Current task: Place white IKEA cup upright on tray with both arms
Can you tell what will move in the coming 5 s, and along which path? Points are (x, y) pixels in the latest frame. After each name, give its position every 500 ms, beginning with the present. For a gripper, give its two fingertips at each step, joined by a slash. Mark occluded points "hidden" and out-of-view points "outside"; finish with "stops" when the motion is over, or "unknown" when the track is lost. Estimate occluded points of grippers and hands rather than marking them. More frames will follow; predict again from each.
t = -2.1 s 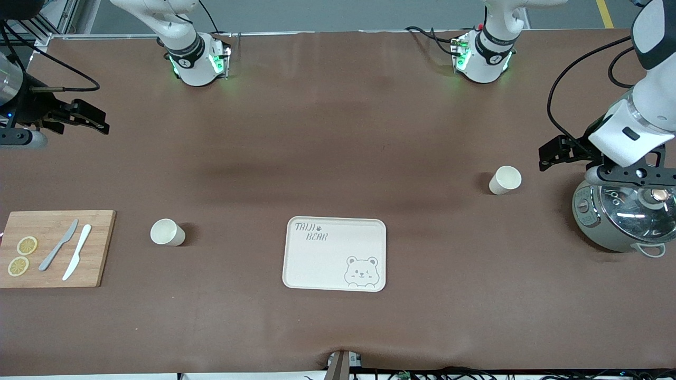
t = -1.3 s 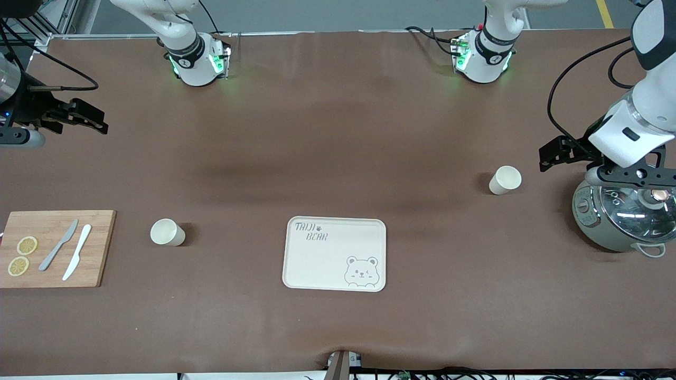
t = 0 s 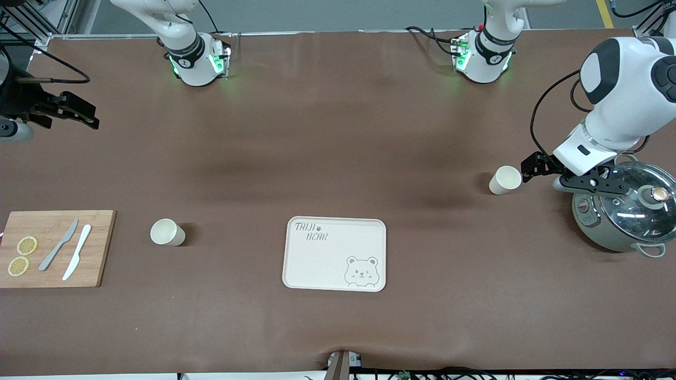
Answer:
robot's left gripper: (525, 180)/(562, 185) (529, 182)/(563, 186) (522, 182)/(555, 185) (517, 178)/(548, 182) (518, 180)/(547, 184) (515, 179)/(543, 183) (512, 181)/(540, 185) (511, 181)/(539, 186) (510, 181)/(538, 186) (515, 184)/(529, 186) (519, 187)/(521, 187)

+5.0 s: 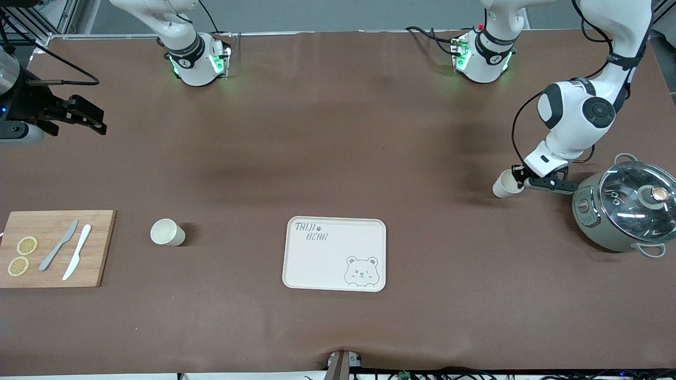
white cup: (508, 184) (510, 186) (513, 201) (496, 203) (465, 195) (423, 203) (398, 220) (376, 229) (365, 234) (356, 238) (352, 238)
robot's left gripper: (520, 187)/(522, 187) (520, 189)/(522, 189) (525, 204)/(526, 204) (510, 205)/(511, 205) (477, 197)/(479, 197) (434, 205)/(436, 205) (408, 222)/(410, 222) (385, 231)/(386, 231) (370, 235)/(372, 235) (364, 240)/(365, 240) (361, 238)/(363, 238)

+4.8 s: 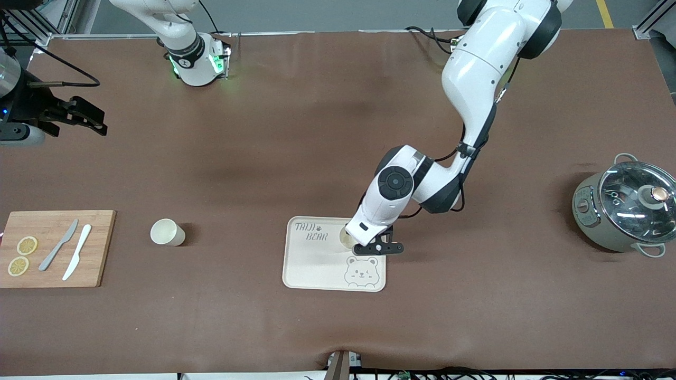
robot's left gripper: (362, 238)/(363, 238) (361, 239)/(362, 239) (361, 240)/(362, 240) (361, 241)/(364, 241) (351, 240)/(369, 240) (350, 241)/(369, 241) (347, 242)/(371, 242) (349, 237)/(379, 236) (369, 222)/(404, 220) (440, 215)/(480, 216) (507, 218)/(549, 221)
robot's right gripper: (60, 132)/(104, 131) (60, 132)/(104, 131) (60, 132)/(104, 131) (60, 132)/(104, 131) (61, 133)/(104, 131) (62, 134)/(106, 133) (71, 144)/(113, 143) (71, 166)/(112, 166) (75, 210)/(113, 208) (97, 226)/(130, 224) (113, 232)/(144, 229)

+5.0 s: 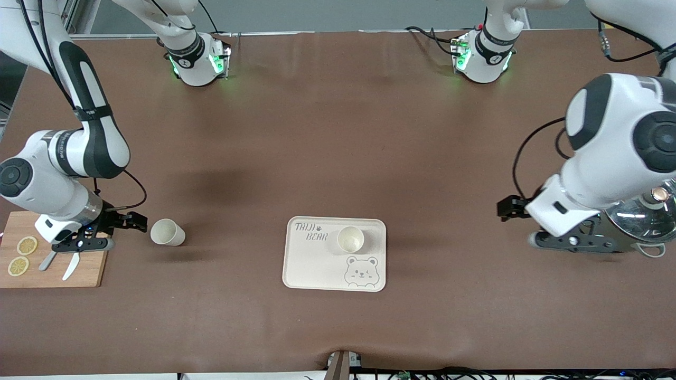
white cup: (167, 232) (167, 232) (167, 232) (167, 232) (167, 232) (167, 232) (164, 233) (162, 234) (160, 234) (179, 226) (204, 215)
robot's left gripper: (504, 218)/(546, 221) (555, 210)/(598, 213) (564, 184)/(606, 186) (566, 154)/(608, 156) (580, 146)/(623, 148) (589, 143)/(634, 145) (586, 143)/(632, 148) (579, 145)/(624, 150) stops
robot's right gripper: (113, 232)/(144, 229) (120, 235)/(150, 233) (122, 237)/(151, 234) (128, 238)/(157, 236) (134, 237)/(162, 235) (135, 237)/(162, 235) (146, 237)/(157, 236) (151, 237)/(153, 237) (151, 238)/(152, 238) (146, 224)/(147, 224) (172, 210)/(174, 210)

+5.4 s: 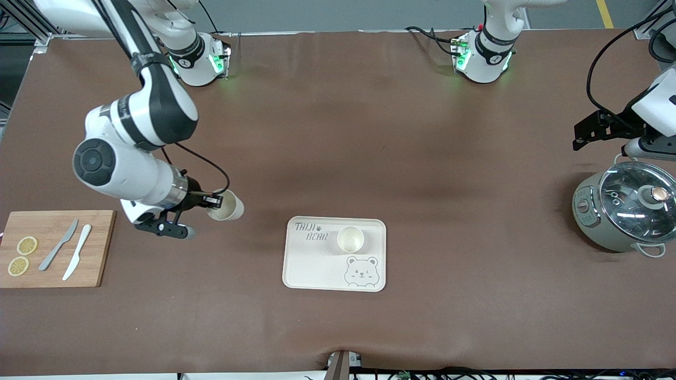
white cup: (225, 206) (268, 213) (291, 224) (297, 237) (301, 244) (303, 246) stops
robot's right gripper: (215, 204)/(217, 204) (262, 207)/(264, 208) (285, 221)/(286, 221) (289, 236)/(290, 237) (295, 242)/(296, 242) (295, 243)/(296, 244) (296, 244)/(297, 245) (289, 244)/(300, 249) (280, 242)/(305, 253) (271, 230)/(299, 242) (207, 177)/(243, 186)

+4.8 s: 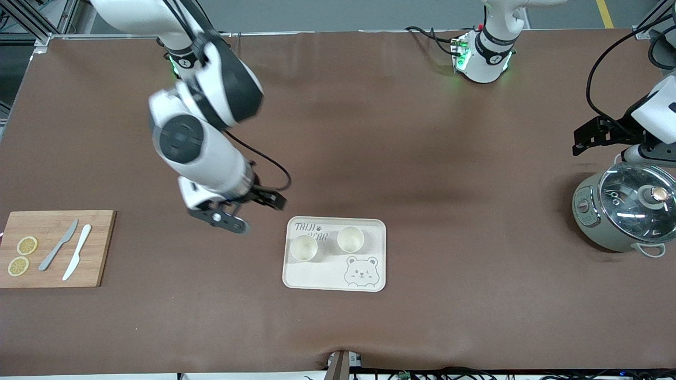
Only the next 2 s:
robot's right gripper: (245, 194)/(278, 206) (125, 152)/(165, 156) (75, 155)/(116, 159) (79, 156)/(119, 158) (85, 160)/(124, 162)

